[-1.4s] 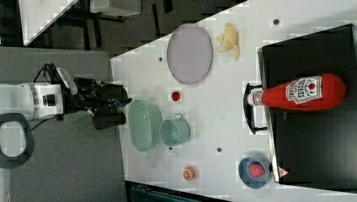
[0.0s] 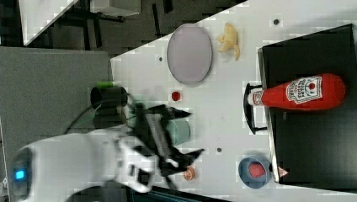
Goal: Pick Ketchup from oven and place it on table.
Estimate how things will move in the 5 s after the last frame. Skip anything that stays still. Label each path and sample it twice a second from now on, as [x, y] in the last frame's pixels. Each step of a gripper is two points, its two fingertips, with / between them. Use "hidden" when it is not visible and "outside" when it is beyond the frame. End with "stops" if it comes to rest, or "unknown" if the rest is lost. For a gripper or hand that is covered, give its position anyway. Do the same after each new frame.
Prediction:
red plush ketchup bottle: [301, 93] [303, 95] [304, 97] [304, 99] [295, 99] [285, 98] [269, 97] [186, 89] [140, 88] [169, 100] [198, 111]
black two-finger robot gripper: [191, 114]/[204, 150] [225, 104]/[233, 138] [258, 95]/[262, 127] [287, 86]/[287, 117] [280, 85]/[280, 116] [272, 84]/[272, 115] [259, 83]/[260, 113] [179, 79]/[189, 100] [134, 80]/[150, 96] [165, 93]/[178, 108] [195, 105]/[205, 120]

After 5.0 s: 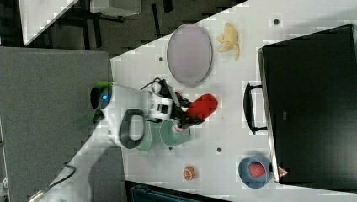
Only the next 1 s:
red plush ketchup bottle: [197, 111] [214, 116] [221, 118]
black two-finger robot gripper: [194, 104]/[204, 120] [209, 109]/[216, 126] [178, 96]/[187, 116]

